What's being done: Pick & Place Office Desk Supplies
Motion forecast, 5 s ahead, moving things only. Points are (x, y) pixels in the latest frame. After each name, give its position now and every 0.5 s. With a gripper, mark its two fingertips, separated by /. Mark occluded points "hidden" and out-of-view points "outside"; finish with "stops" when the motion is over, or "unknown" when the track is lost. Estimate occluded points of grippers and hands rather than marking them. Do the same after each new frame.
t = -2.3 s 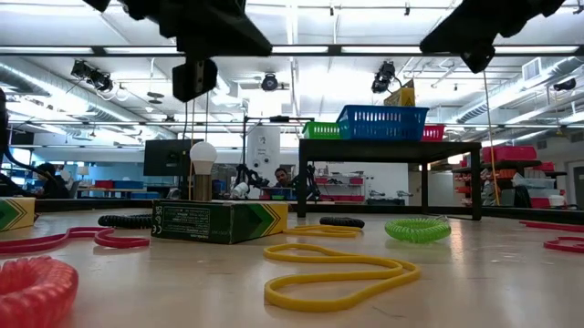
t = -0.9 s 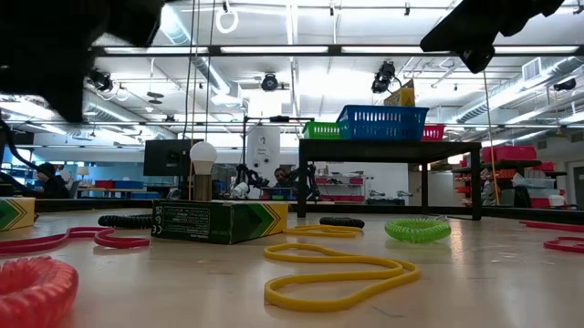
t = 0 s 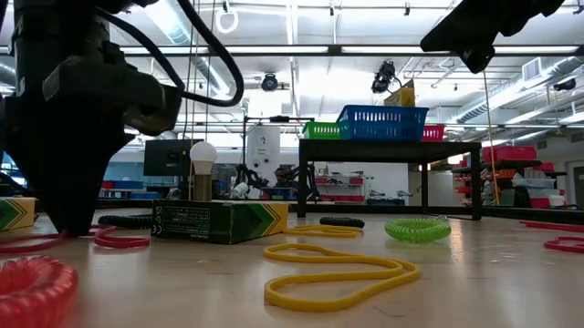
red rubber band: (71, 239) (117, 137) (255, 84) (296, 107) (294, 111) (296, 106) (302, 97) (323, 62) (345, 50) (339, 98) (337, 113)
robot's left gripper: (71, 240)/(80, 240) (131, 113)/(131, 113) (269, 69)/(269, 69) (286, 102)/(286, 102) (292, 95)/(292, 95) (295, 86)/(295, 86) (298, 68)/(299, 66) (274, 40)/(278, 28) (262, 62)/(262, 62) (259, 72)/(260, 72) (259, 76)/(259, 74)
robot's right gripper: (422, 47)/(421, 48) (422, 47)/(421, 48) (418, 44)/(417, 45) outside (336, 71)/(343, 92) (297, 80)/(308, 109) (285, 92)/(286, 95) (308, 69)/(309, 70) (338, 42)/(338, 42) (335, 125)/(336, 125) (335, 121)/(343, 122)

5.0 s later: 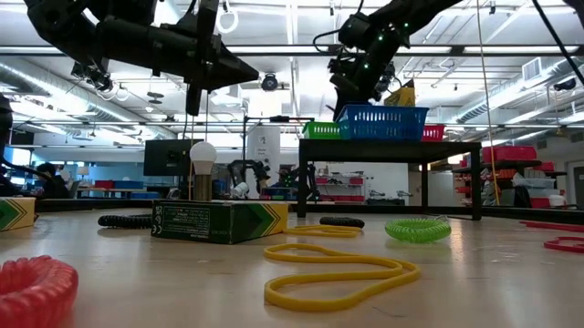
black spiral wrist coil: (342, 222) (342, 222) (342, 222) (342, 222) (342, 222) (342, 222) (342, 222) (342, 222) (349, 222) (360, 221) (390, 203)
robot's left gripper: (259, 76)/(259, 74) (259, 76)/(259, 75) (259, 76)/(259, 74) (260, 71)/(261, 69) (260, 82)/(260, 82) (224, 109)/(224, 109) (220, 108)/(220, 107) (224, 104)/(224, 101) (222, 98)/(222, 94) stops
robot's right gripper: (335, 121)/(343, 122) (336, 116)/(347, 121) (336, 111)/(353, 121) (350, 64)/(350, 64) (405, 58)/(405, 58) (430, 75)/(430, 80) (416, 135)/(416, 136) (350, 175)/(369, 186) (345, 217)/(362, 222) (366, 224)/(368, 224) (401, 209)/(401, 208)

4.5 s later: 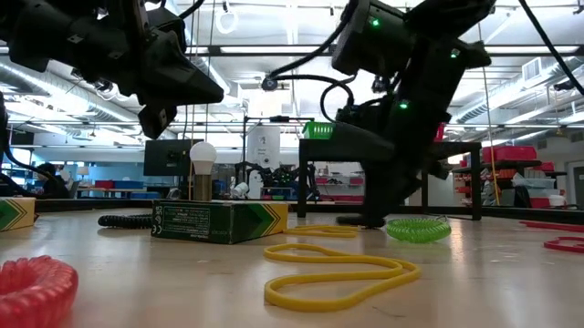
black spiral wrist coil: (360, 221) (390, 203) (391, 124) (365, 14) hidden (418, 63) (423, 108) hidden hidden hidden hidden
robot's left gripper: (223, 98)/(223, 95) (223, 98)/(223, 95) (222, 99)/(222, 96) (225, 93)/(225, 90) (229, 90)/(229, 87) (235, 92)/(236, 89) (235, 92)/(236, 89) (235, 92)/(236, 89) (235, 92)/(236, 89) (237, 89)/(238, 85) (250, 65)/(250, 61)
robot's right gripper: (366, 224)/(368, 224) (401, 209)/(401, 208) (399, 132)/(399, 132) (371, 10)/(371, 10) (448, 18)/(448, 18) (419, 70)/(419, 70) (418, 114)/(418, 114) (412, 137)/(412, 137) (416, 143)/(417, 143) (414, 132)/(425, 133) (404, 60)/(405, 60)

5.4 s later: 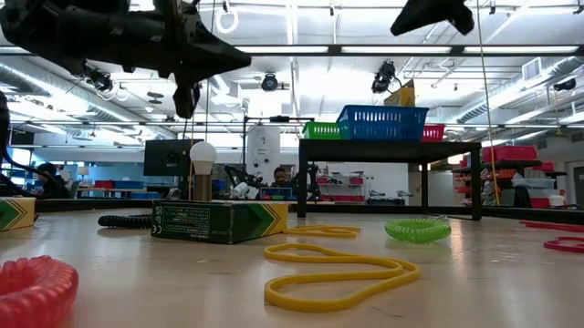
red rubber band: (568, 244) (568, 244) (568, 244) (568, 244) (568, 243) (569, 240) (564, 236) (514, 215) (395, 159) (356, 133) (316, 107)
robot's left gripper: (251, 61)/(251, 61) (236, 110)/(236, 110) (235, 145)/(235, 145) (234, 158)/(234, 158) (234, 157)/(234, 157) (234, 157)/(234, 157) (240, 151)/(241, 151) (270, 113)/(270, 112) (282, 97)/(287, 83) (299, 80)/(306, 59) (313, 68)/(314, 66)
robot's right gripper: (392, 33)/(392, 34) (478, 62)/(478, 63) outside outside (579, 218)/(537, 214) outside/(539, 247) (569, 259)/(567, 258) (491, 189)/(491, 189) (373, 106)/(373, 106) (323, 73)/(323, 73) (316, 59)/(316, 59)

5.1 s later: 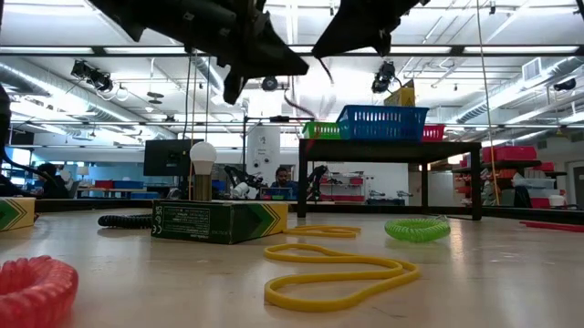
red rubber band: (308, 102) (277, 102) (297, 80) (323, 103) hidden hidden hidden hidden hidden hidden hidden
robot's left gripper: (308, 71)/(308, 70) (282, 63)/(282, 62) (301, 52)/(301, 52) (330, 85)/(330, 85) (324, 113)/(328, 111) (308, 104)/(317, 97) (314, 70)/(314, 69) (264, 88)/(265, 87) (230, 124)/(231, 123) (217, 138)/(217, 138) (204, 148)/(204, 148)
robot's right gripper: (315, 56)/(315, 57) (315, 51)/(320, 59) (318, 62)/(318, 62) (359, 50)/(359, 50) (366, 35)/(366, 35) (367, 33)/(367, 33) (386, 20)/(386, 20) (370, 31)/(370, 31) (386, 42)/(386, 43) (376, 93)/(378, 97) (391, 151)/(395, 161)

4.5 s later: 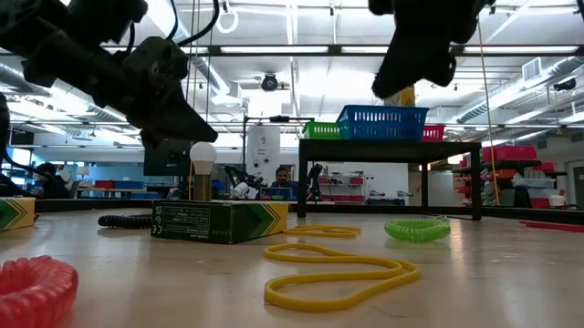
green spiral wrist coil: (417, 230) (417, 230) (417, 230) (416, 220) (424, 224) (429, 231) (427, 231) (419, 220) (399, 149) (378, 67) (369, 64)
robot's left gripper: (217, 138)/(217, 138) (204, 148)/(204, 148) (205, 146)/(205, 145) (207, 142)/(207, 142) (208, 143)/(208, 143) (207, 146)/(207, 146) (207, 147)/(207, 146) (207, 145)/(207, 145) (209, 141)/(209, 141) (213, 137)/(213, 137) (214, 136)/(214, 136)
robot's right gripper: (376, 93)/(378, 97) (391, 151)/(395, 161) (387, 171)/(392, 176) (387, 225)/(388, 226) (385, 221)/(385, 222) (409, 197)/(409, 204) (416, 231)/(416, 233) (415, 236)/(415, 236) (382, 143)/(382, 144) (354, 25)/(355, 26) (349, 37)/(350, 38)

